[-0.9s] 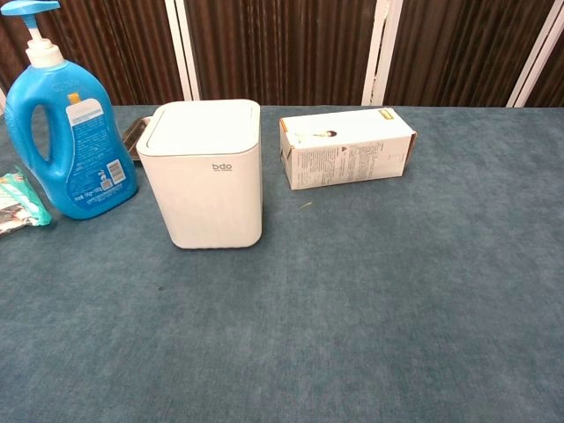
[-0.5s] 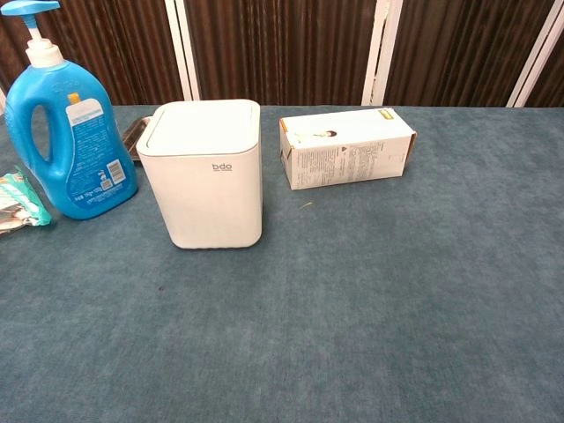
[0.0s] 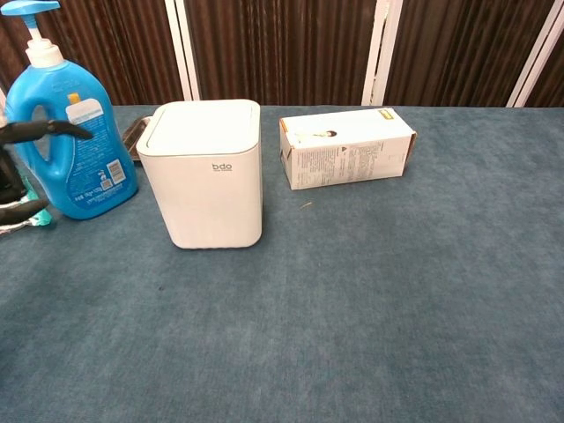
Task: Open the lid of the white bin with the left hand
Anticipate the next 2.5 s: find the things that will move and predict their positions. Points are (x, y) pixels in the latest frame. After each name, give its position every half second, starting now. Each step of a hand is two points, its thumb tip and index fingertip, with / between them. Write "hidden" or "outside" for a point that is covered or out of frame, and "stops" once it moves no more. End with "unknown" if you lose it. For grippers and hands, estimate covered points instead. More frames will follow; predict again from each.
white bin lid: (202, 126) (202, 126) (202, 126) (200, 119) (203, 90) (204, 83)
five-fingered robot hand: (47, 203)/(92, 136) (125, 160)/(163, 95) (159, 192)/(193, 132) (163, 188)/(197, 120) (69, 148)/(117, 63) outside

